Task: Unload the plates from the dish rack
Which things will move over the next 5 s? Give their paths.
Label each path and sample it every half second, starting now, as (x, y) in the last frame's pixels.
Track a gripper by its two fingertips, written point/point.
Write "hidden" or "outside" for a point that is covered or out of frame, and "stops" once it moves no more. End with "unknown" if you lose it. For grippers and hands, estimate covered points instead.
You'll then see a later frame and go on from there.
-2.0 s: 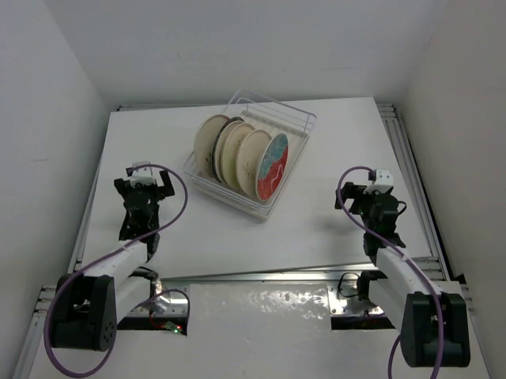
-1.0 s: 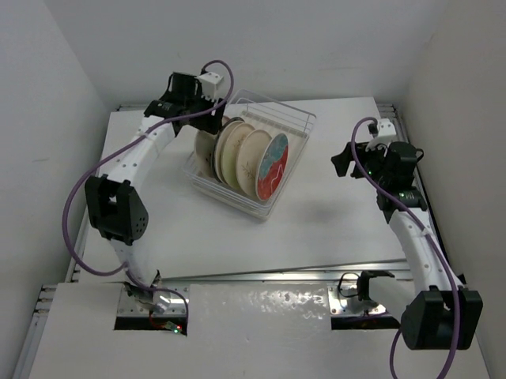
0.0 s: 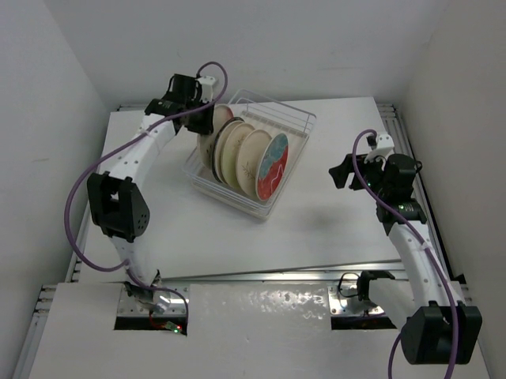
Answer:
cream and pink plate: (215, 137) (190, 78) (139, 103) (141, 115) (144, 122) (145, 128) stops
robot's left gripper: (208, 128)/(210, 129) (181, 74)/(183, 74) (126, 98)/(128, 97) (131, 109)/(132, 107) (134, 127)/(136, 121) (122, 137)/(130, 127) (121, 139)/(137, 129) (210, 74)/(220, 80) (223, 113)/(231, 119) (227, 122)/(228, 123) (226, 114)/(230, 116)
robot's right gripper: (331, 168)/(350, 166) (330, 167)/(347, 165) (326, 157)/(342, 155) (321, 153)/(336, 153) (325, 148)/(340, 148) (324, 148)/(340, 148) (324, 152)/(341, 152) (323, 164)/(340, 163) (322, 178)/(339, 177) stops

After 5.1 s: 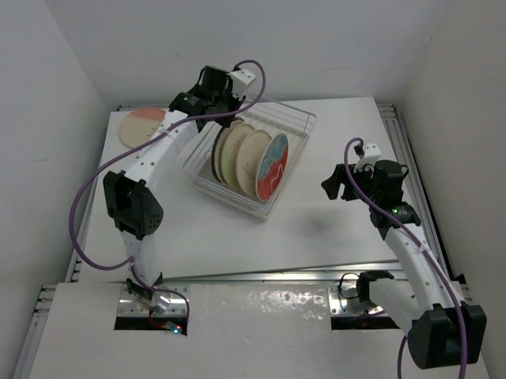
blue floral plate: (229, 150) (228, 150) (228, 150) (227, 149) (227, 137) (224, 107) (187, 108) (122, 159) (141, 205) (145, 212) (149, 217)
robot's left gripper: (226, 114)/(230, 117) (226, 118)/(227, 119) (223, 126)/(227, 130) (223, 126)/(224, 127) (224, 114)/(225, 115) (217, 83)/(218, 84) (172, 66)/(173, 66) (103, 163)/(104, 163) (117, 195)/(118, 195) (122, 216)/(125, 213) (125, 228)/(128, 227)
robot's right gripper: (323, 182)/(341, 179) (322, 182)/(341, 179) (321, 183)/(339, 179) (321, 183)/(338, 180) (321, 182)/(338, 179) (321, 181)/(338, 178) (319, 174)/(335, 170) (310, 173)/(324, 168) (309, 172)/(322, 167) (310, 172)/(324, 168) (312, 169)/(326, 165)

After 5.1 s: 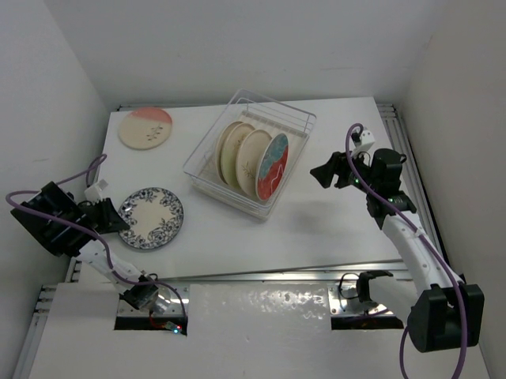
blue floral plate: (150, 218) (143, 220) (137, 221) stops
cream and yellow plate: (232, 153) (232, 153) (232, 153) (232, 153) (232, 153) (232, 153) (232, 153) (231, 153) (232, 148) (231, 127) (200, 90)
robot's left gripper: (125, 229)/(127, 228) (116, 230)/(119, 229) (96, 222)/(108, 219) (110, 121)/(126, 125) (207, 110)/(219, 117) (211, 121)/(221, 127) (211, 121)/(221, 127) (216, 135)/(223, 139) (223, 141)/(225, 142) (223, 99)/(226, 100) (189, 63)/(191, 64)
robot's right gripper: (312, 169)/(326, 165) (312, 170)/(327, 166) (312, 169)/(327, 165) (312, 164)/(328, 160) (316, 170)/(331, 167) (315, 176)/(329, 177) (315, 177)/(329, 177) stops

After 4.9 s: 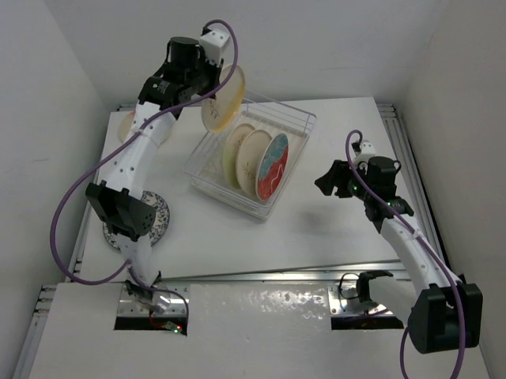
cream and yellow plate: (223, 99) (143, 77) (144, 116) (143, 114) (144, 123) (145, 128) stops
robot's left gripper: (211, 80)/(213, 81) (114, 73)/(117, 72) (128, 103)/(129, 102) (123, 109)/(125, 108) (119, 120)/(125, 114) (115, 134)/(125, 127) (120, 130)/(127, 126) (120, 121)/(130, 117) (203, 77)/(217, 85) (223, 129)/(234, 137) (232, 144)/(234, 145)
robot's right gripper: (317, 180)/(331, 180) (314, 176)/(328, 177) (302, 171)/(316, 171) (292, 165)/(306, 165) (290, 167)/(305, 167) (290, 168)/(305, 168) (291, 169)/(305, 168) (293, 170)/(308, 169) (303, 174)/(321, 174) (306, 188)/(324, 186) (307, 190)/(325, 189)

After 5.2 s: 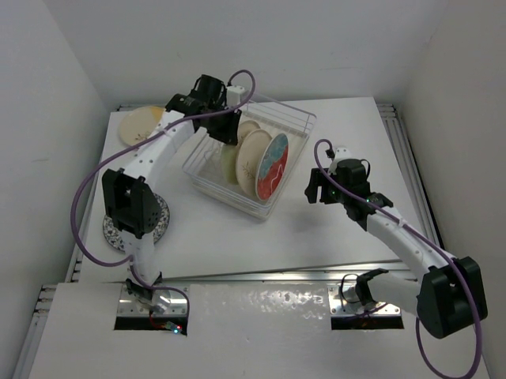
cream and green plate: (240, 152) (232, 81) (143, 79) (143, 112) (144, 116) (145, 123) (146, 127) stops
cream and green plate: (255, 163) (255, 163) (255, 163) (255, 163) (255, 163) (255, 163) (255, 163) (255, 163) (255, 163) (255, 162) (255, 149)
robot's left gripper: (233, 140)/(235, 141) (217, 62)/(220, 63) (104, 71)/(106, 70) (130, 105)/(131, 104) (126, 111)/(127, 109) (120, 129)/(129, 122) (122, 133)/(133, 128) (115, 120)/(130, 114) (232, 77)/(247, 89) (240, 137)/(252, 146) (245, 154)/(248, 155)
robot's right gripper: (307, 190)/(325, 188) (307, 189)/(326, 187) (304, 191)/(322, 188) (301, 195)/(318, 193) (299, 187)/(316, 185) (297, 188)/(314, 186) (297, 190)/(314, 188) (298, 189)/(316, 187) (301, 186)/(321, 184) (305, 199)/(325, 196) (306, 200)/(326, 197)

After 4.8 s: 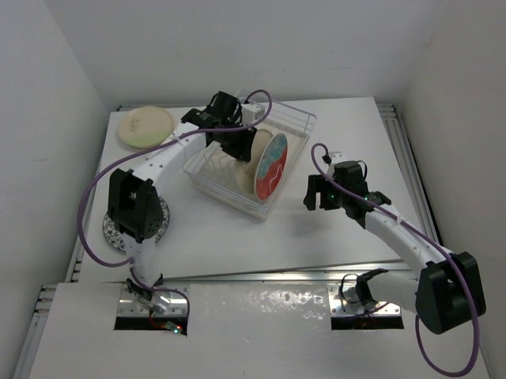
cream and green plate: (255, 162) (256, 126) (168, 61) (128, 103) (137, 106) (142, 115) (145, 122) stops
robot's left gripper: (244, 156)/(248, 158) (248, 115)/(251, 116) (164, 53)/(167, 53) (115, 95)/(117, 94) (125, 98)/(126, 97) (122, 116)/(131, 109) (116, 133)/(128, 127) (115, 102)/(130, 98) (269, 111)/(282, 129) (264, 149)/(272, 159) (259, 144)/(260, 145)
robot's right gripper: (305, 200)/(325, 198) (307, 200)/(326, 197) (306, 198)/(326, 195) (302, 192)/(321, 189) (302, 187)/(322, 185) (302, 185)/(321, 183) (298, 183)/(317, 181) (302, 183)/(323, 181) (312, 196)/(335, 194) (318, 211)/(342, 209) (320, 209)/(343, 207)

